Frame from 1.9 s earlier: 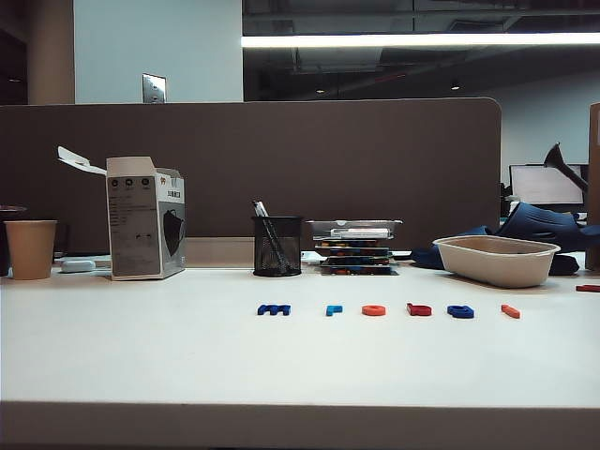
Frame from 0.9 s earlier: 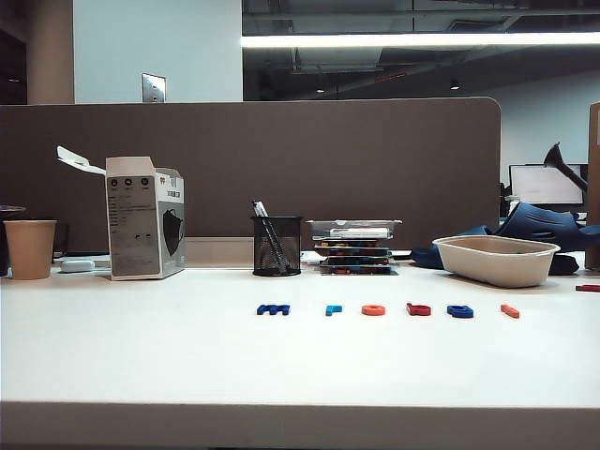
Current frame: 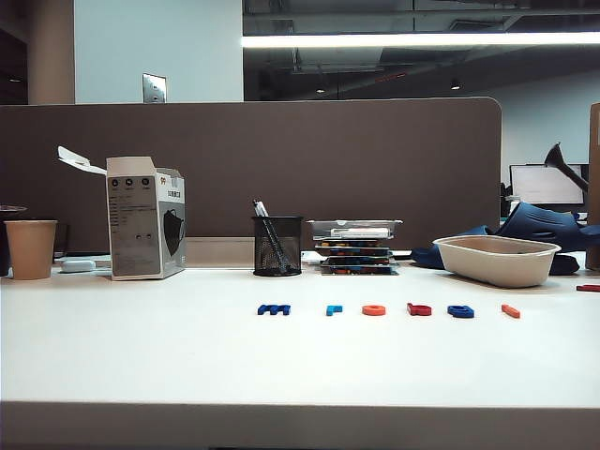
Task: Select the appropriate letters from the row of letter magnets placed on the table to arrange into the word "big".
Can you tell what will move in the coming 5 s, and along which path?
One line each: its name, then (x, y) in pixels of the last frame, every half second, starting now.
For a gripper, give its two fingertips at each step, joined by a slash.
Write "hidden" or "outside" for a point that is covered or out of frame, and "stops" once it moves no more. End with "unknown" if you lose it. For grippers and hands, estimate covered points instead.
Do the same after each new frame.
robot's right gripper: outside outside outside outside outside outside outside (457, 124)/(485, 133) (396, 255)/(441, 263) (387, 283)/(434, 291) (394, 299)/(440, 305)

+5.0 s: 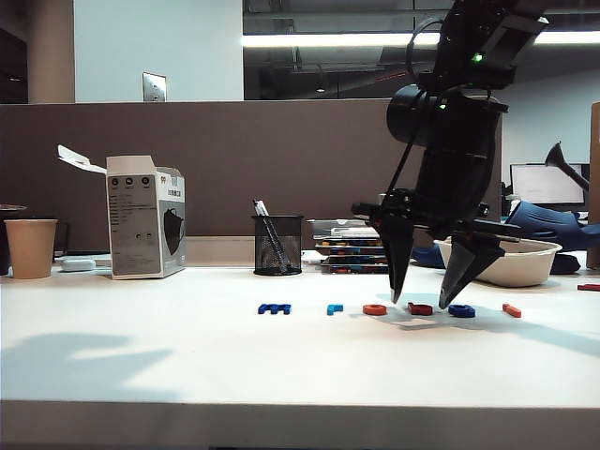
red letter b magnet: (419, 309) (419, 309) (420, 309) (418, 309) (412, 307) (389, 298) (331, 312) (291, 339) (272, 345) (266, 345) (266, 345)
robot's right gripper: (393, 298)/(440, 305) (391, 304)/(438, 309) (396, 308)/(432, 311) (405, 309)/(426, 311) (405, 309)/(426, 311) (393, 291)/(415, 294) (315, 299)/(341, 304) (274, 340)/(302, 343) (267, 336)/(318, 342) (277, 300)/(328, 308) (403, 269)/(447, 272)

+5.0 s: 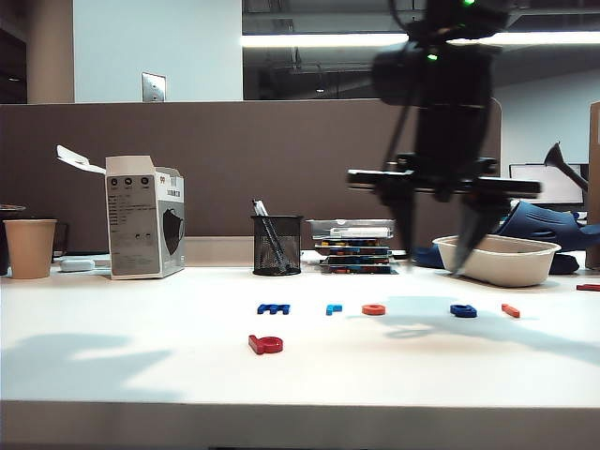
orange letter i magnet: (511, 311) (511, 311) (512, 311) (510, 295) (489, 252) (404, 283) (341, 324) (332, 339) (328, 344) stops
robot's right gripper: (406, 269)/(451, 272) (497, 276)/(538, 275) (503, 313)/(536, 312) (513, 312)/(517, 312) (487, 249)/(491, 249) (385, 292)/(390, 293) (338, 331)/(343, 332) (324, 343)/(341, 346) (315, 330)/(341, 335) (360, 269)/(401, 272) (437, 268)/(478, 269)

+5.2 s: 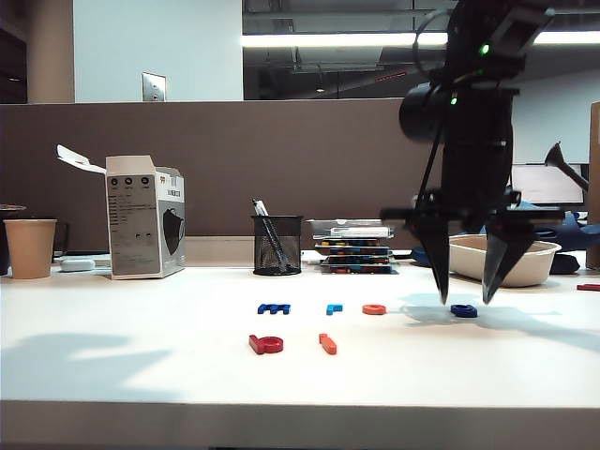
dark blue letter g magnet: (464, 311) (464, 311) (460, 311) (456, 297) (427, 282) (376, 293) (393, 344) (392, 347) stops
robot's right gripper: (444, 298)/(486, 298) (445, 313)/(480, 313) (451, 312)/(473, 312) (463, 311)/(486, 310) (413, 285)/(436, 285) (363, 290)/(387, 290) (380, 343)/(406, 342) (378, 347)/(405, 346) (368, 346)/(409, 344) (372, 304)/(411, 305) (484, 157)/(488, 157)

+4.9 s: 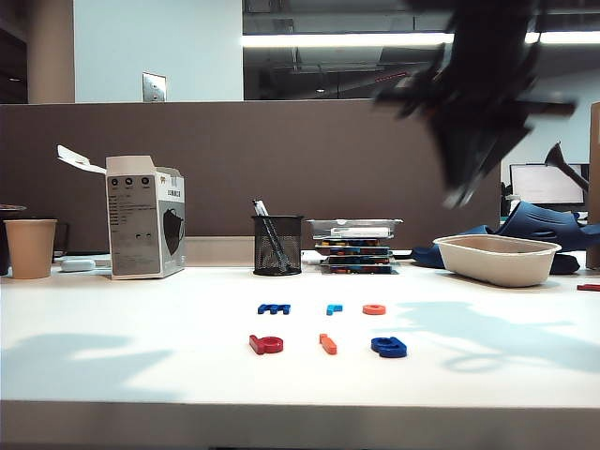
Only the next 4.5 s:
robot's right gripper: (450, 201)/(457, 201) outside outside outside outside outside outside outside outside outside

